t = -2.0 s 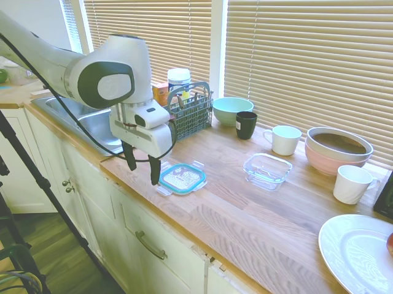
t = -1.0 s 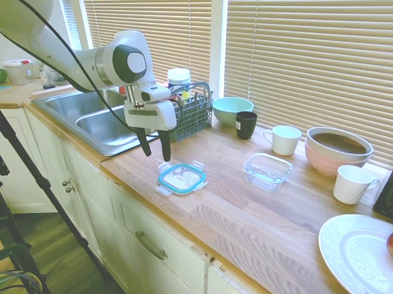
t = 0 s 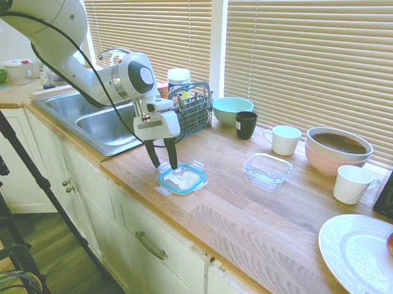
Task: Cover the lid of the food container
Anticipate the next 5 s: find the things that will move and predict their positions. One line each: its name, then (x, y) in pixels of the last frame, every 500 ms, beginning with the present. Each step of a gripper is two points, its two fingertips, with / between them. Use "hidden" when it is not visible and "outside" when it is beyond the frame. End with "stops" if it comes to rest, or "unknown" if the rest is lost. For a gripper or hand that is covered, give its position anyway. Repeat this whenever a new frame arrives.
clear lid with teal rim: (182, 178) (182, 178) (183, 179) (187, 181) (188, 183) (187, 179) (181, 169) (172, 157) (168, 146) (176, 138) (185, 130)
gripper: (174, 165)/(159, 164) (179, 166)/(164, 167) (178, 166)/(166, 168) (175, 169)/(168, 170) (172, 171)/(171, 171) (173, 164)/(172, 164) (173, 150)/(173, 150) (167, 132)/(167, 132) (166, 124)/(166, 124) (174, 113)/(174, 113) (185, 105)/(185, 105)

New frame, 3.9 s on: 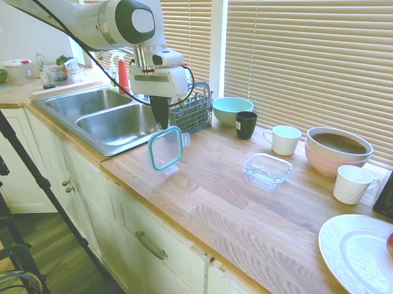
clear lid with teal rim: (166, 148) (174, 140) (182, 132) (190, 126) (196, 125) (202, 128) (214, 134) (225, 137) (236, 138) (243, 143) (247, 144)
gripper: (164, 126)/(164, 126) (171, 115)/(171, 115) (181, 107)/(181, 107) (192, 103)/(192, 103) (197, 101)/(197, 101) (202, 106)/(202, 106) (215, 112)/(215, 112) (227, 114)/(227, 114) (238, 115)/(238, 115) (248, 121)/(248, 121) (255, 124)/(255, 124)

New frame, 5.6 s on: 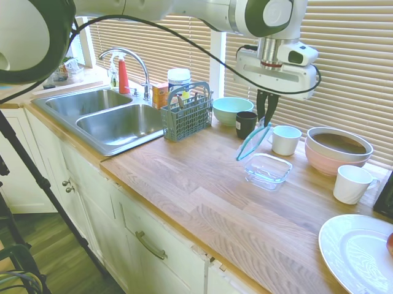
clear lid with teal rim: (254, 142) (255, 148) (255, 149) (256, 148) (258, 146) (262, 146) (268, 154) (274, 160) (274, 164) (273, 167) (273, 168)
clear glass food container: (267, 171) (268, 172) (269, 172) (269, 172) (269, 172) (269, 172) (274, 175) (277, 177) (275, 176) stops
gripper: (264, 122)/(264, 122) (269, 130)/(269, 130) (272, 132)/(272, 132) (267, 129)/(267, 129) (269, 126)/(269, 126) (275, 127)/(275, 127) (289, 137)/(289, 137) (298, 152)/(298, 152) (299, 163)/(299, 163) (298, 171)/(298, 171) (297, 174)/(297, 174)

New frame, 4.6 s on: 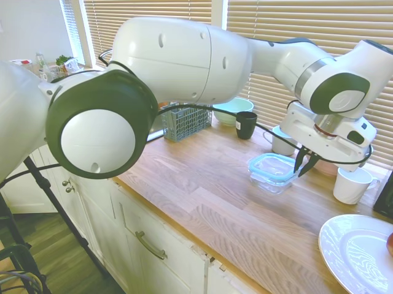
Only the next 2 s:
gripper: (298, 172)/(298, 172) (296, 175)/(296, 175) (300, 179)/(292, 174) (308, 176)/(288, 163) (306, 151)/(279, 137)

